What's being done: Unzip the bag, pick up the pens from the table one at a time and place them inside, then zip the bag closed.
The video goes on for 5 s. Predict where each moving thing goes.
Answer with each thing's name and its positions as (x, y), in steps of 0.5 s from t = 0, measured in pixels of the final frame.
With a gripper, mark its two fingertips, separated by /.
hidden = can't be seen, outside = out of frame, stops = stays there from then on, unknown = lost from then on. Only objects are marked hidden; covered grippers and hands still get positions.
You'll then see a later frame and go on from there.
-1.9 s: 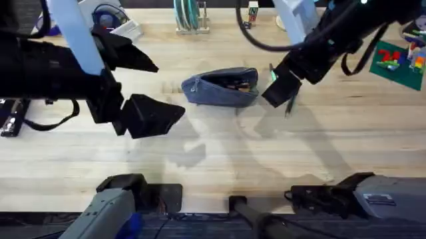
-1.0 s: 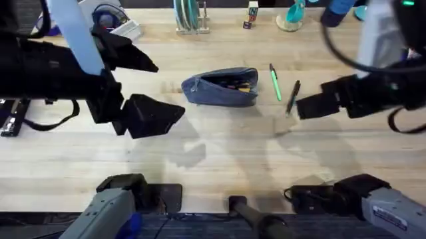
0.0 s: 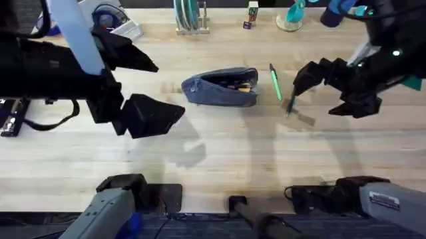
black pen: (293, 98) (293, 98) (293, 98) (293, 98) (298, 100) (305, 98) (310, 78) (302, 66) (287, 65) (269, 66) (250, 68)
robot's right gripper: (300, 93)/(331, 110) (293, 93)/(321, 108) (290, 99)/(318, 113) (289, 101)/(317, 114) (301, 105)/(301, 105) (304, 109)/(304, 109) (314, 81)/(314, 81) (309, 64)/(309, 64) (287, 68)/(287, 68) (277, 74)/(277, 74) (258, 74)/(258, 74)

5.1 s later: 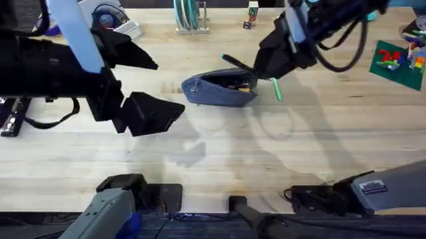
black pen: (246, 68) (229, 73) (228, 76) hidden hidden hidden hidden hidden hidden hidden hidden
robot's right gripper: (254, 73)/(254, 73) (236, 76)/(236, 76) (234, 80)/(234, 80) (236, 87)/(233, 74) (236, 87)/(233, 74) (240, 82)/(236, 50) (246, 77)/(258, 53) (264, 74)/(292, 63) (271, 83)/(299, 77) (274, 78)/(303, 73) (268, 79)/(295, 74)

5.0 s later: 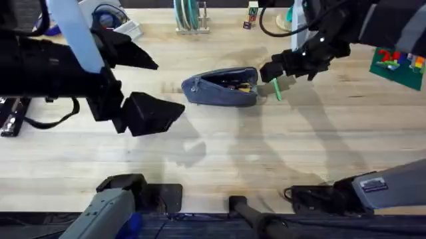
green pen: (276, 82) (276, 82) (276, 82) (280, 82) (285, 87) (286, 72) (271, 70) (256, 67) (242, 66) (234, 74) (232, 82)
robot's right gripper: (268, 79)/(295, 74) (266, 86)/(292, 81) (274, 84)/(285, 82) (280, 83)/(280, 83) (285, 93)/(285, 93) (288, 71)/(289, 71) (266, 67)/(267, 66) (260, 67)/(260, 66) (247, 68)/(247, 68) (239, 77)/(239, 76) (240, 89)/(235, 67)

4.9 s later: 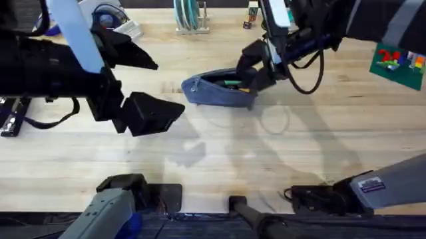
robot's left gripper: (158, 68)/(182, 102) (158, 68)/(182, 102) (158, 68)/(182, 102) (158, 68)/(182, 102) (158, 68)/(182, 102) (158, 67)/(182, 102) (155, 71)/(180, 105) (161, 68)/(176, 108) (160, 67)/(166, 105) (166, 64)/(167, 101) (167, 68)/(166, 99)
robot's right gripper: (238, 83)/(236, 73) (240, 93)/(234, 63) (240, 87)/(237, 56) (241, 92)/(237, 52) (229, 86)/(233, 51) (229, 86)/(233, 52) (227, 84)/(235, 54) (227, 84)/(235, 54) (223, 79)/(236, 60) (220, 74)/(237, 64) (207, 90)/(227, 76)

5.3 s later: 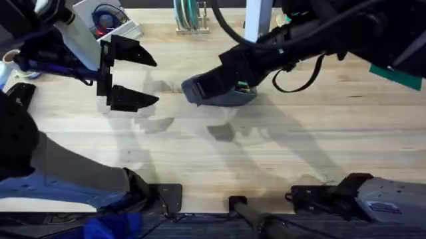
robot's left gripper: (157, 65)/(158, 95) (160, 70)/(161, 96) (174, 78)/(173, 101) (179, 85)/(178, 109) stops
robot's right gripper: (196, 89)/(220, 74) (186, 82)/(216, 73) (186, 75)/(218, 70) (181, 82)/(215, 79) (185, 92)/(219, 96) (198, 92)/(234, 97) (182, 93)/(218, 93) (177, 88)/(211, 90) (175, 90)/(206, 95) (177, 84)/(207, 90) (183, 84)/(200, 88)

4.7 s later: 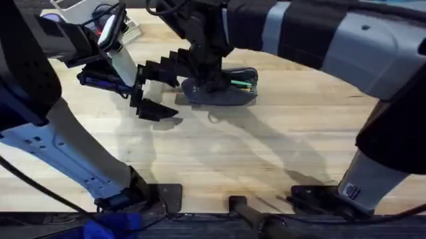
robot's left gripper: (179, 85)/(178, 109) (179, 85)/(178, 109) (179, 85)/(178, 109) (179, 85)/(178, 109) (179, 85)/(178, 109) (179, 85)/(178, 109) (179, 85)/(178, 109) (179, 85)/(178, 109) (180, 76)/(181, 100) (188, 71)/(189, 97) (193, 71)/(193, 98)
robot's right gripper: (177, 84)/(207, 90) (191, 86)/(191, 86) (191, 87)/(191, 87) (190, 88)/(190, 88) (187, 87)/(188, 88) (186, 82)/(186, 82) (187, 82)/(187, 82) (186, 82)/(186, 82) (189, 75)/(190, 75) stops

